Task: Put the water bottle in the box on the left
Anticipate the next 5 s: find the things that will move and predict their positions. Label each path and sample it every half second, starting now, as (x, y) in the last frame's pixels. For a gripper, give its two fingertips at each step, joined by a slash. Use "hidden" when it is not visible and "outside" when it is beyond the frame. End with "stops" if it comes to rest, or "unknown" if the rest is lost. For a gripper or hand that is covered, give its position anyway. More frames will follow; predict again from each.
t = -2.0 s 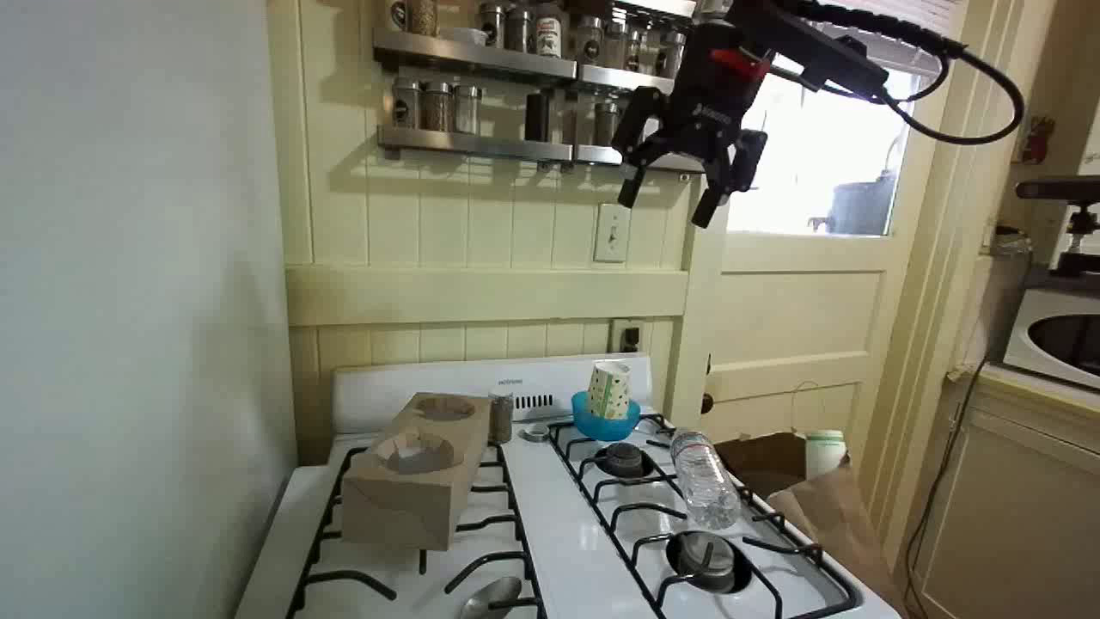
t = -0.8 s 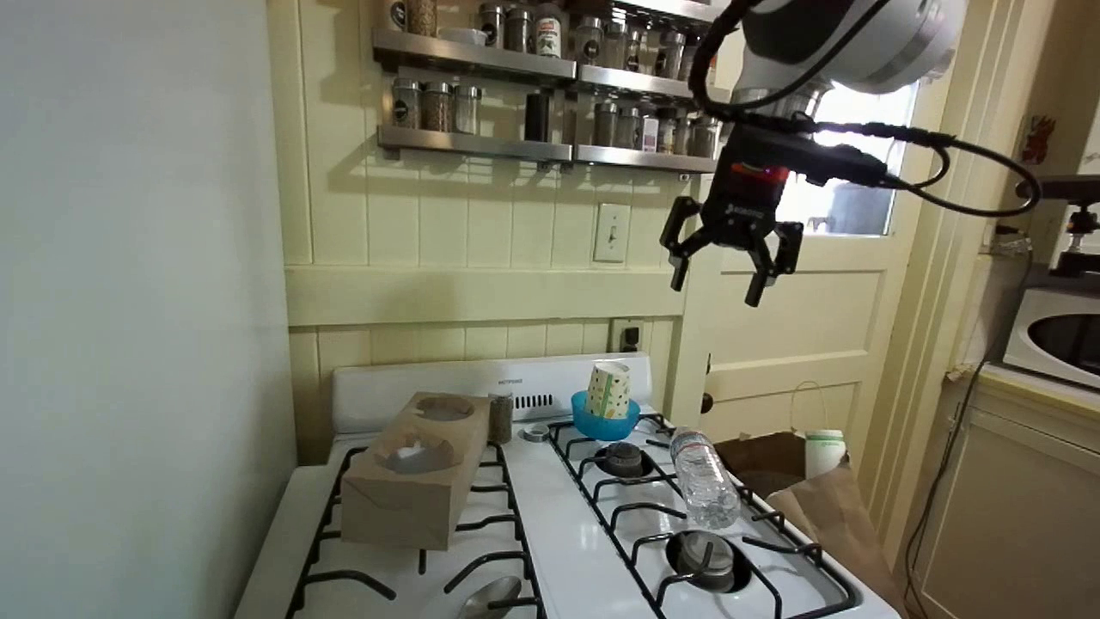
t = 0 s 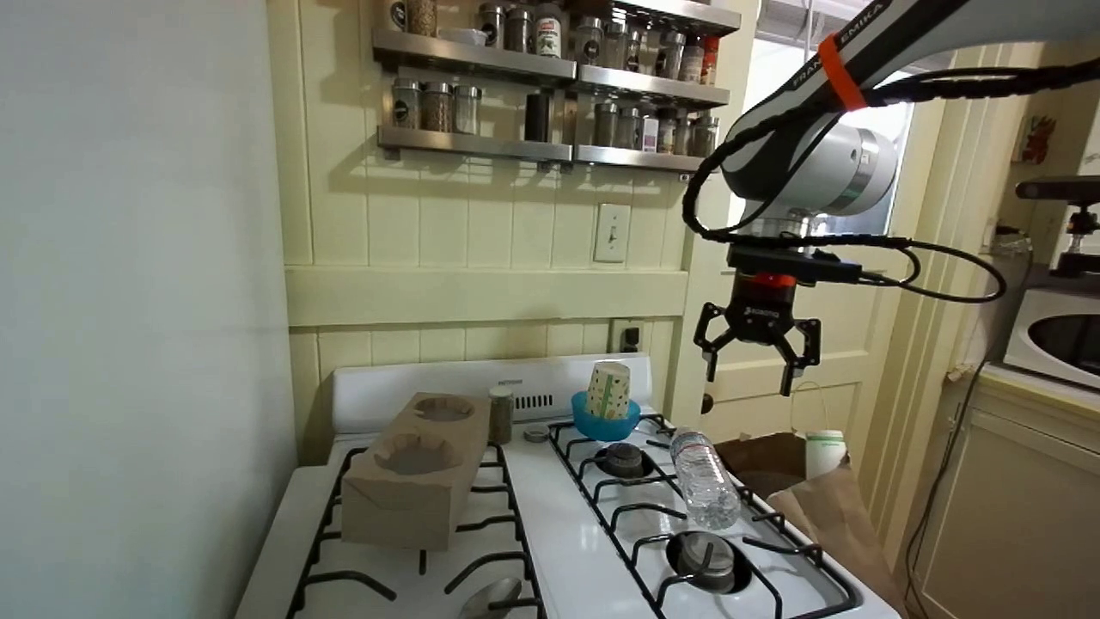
gripper: (782, 395)/(714, 383) (791, 421)/(727, 401) (768, 421)/(711, 404) (756, 410)/(701, 393) (721, 423)/(669, 401) (710, 433)/(662, 413) (710, 438)/(664, 422) (715, 442)/(675, 430) (704, 442)/(673, 432) stops

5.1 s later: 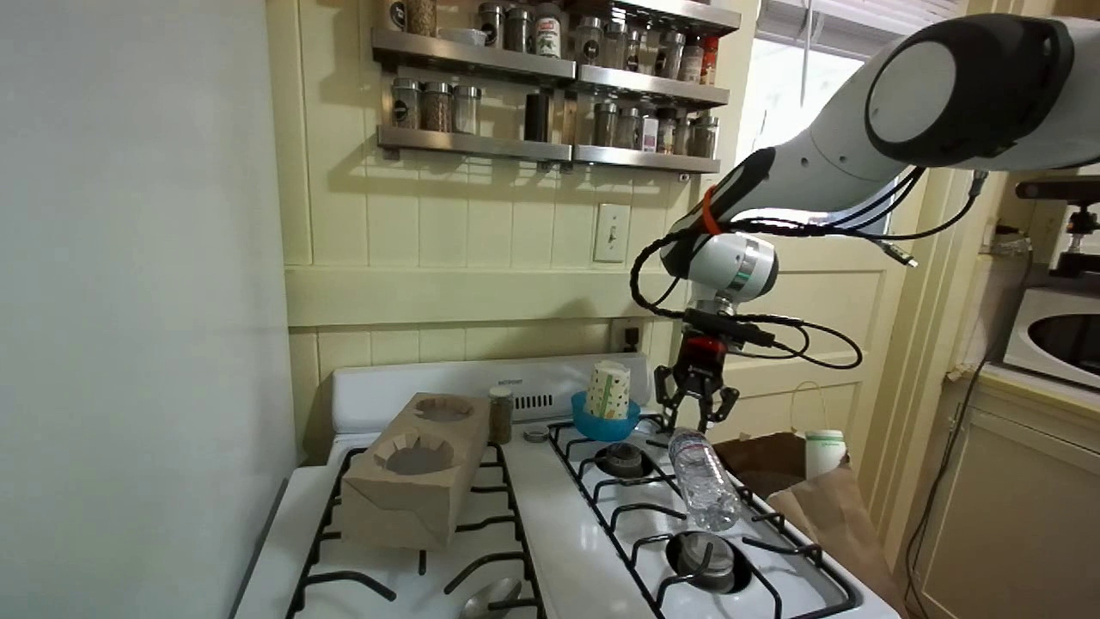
clear plastic water bottle: (703, 478) (701, 478) (698, 449) (665, 384) (648, 342) (630, 331) (601, 328) (575, 318) (544, 309) (494, 310) (488, 325)
blue bowl: (605, 418) (605, 418) (605, 418) (593, 412) (581, 406) stops
patterned paper cup: (608, 390) (608, 390) (608, 390) (594, 386) (579, 382) stops
gripper: (700, 444)/(672, 435) (695, 446)/(677, 440) (697, 410)/(680, 404) (686, 327)/(670, 320) (694, 292)/(680, 283) (662, 275)/(649, 266) (652, 274)/(638, 267) (625, 269)/(612, 264) (562, 242)/(549, 239) (512, 240)/(501, 238) (505, 256)/(494, 254)

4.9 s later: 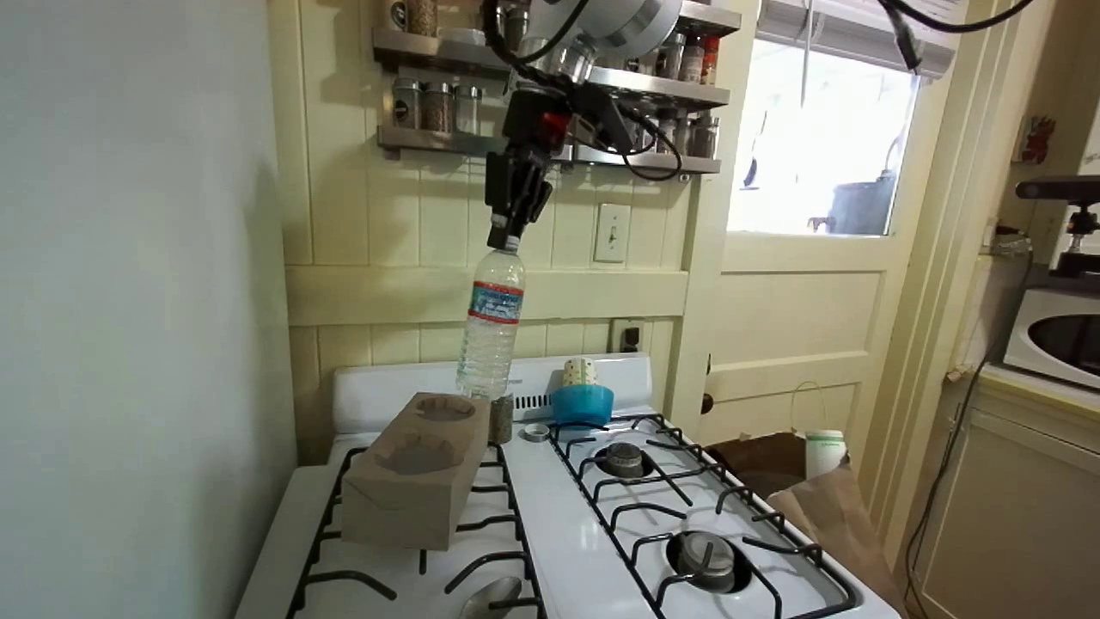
clear plastic water bottle: (492, 322) (469, 343) (461, 337) (449, 349) (439, 355) (443, 363) (440, 374) (439, 383) (437, 393) stops
gripper: (509, 251)/(498, 249) (484, 273)/(474, 273) (475, 266)/(465, 266) (465, 281)/(454, 282) (451, 288)/(440, 288) (454, 295)/(443, 298) (445, 305)/(435, 309) (442, 314)/(431, 319) (441, 324)/(430, 328) (439, 332)/(428, 337) (442, 309)/(416, 320)

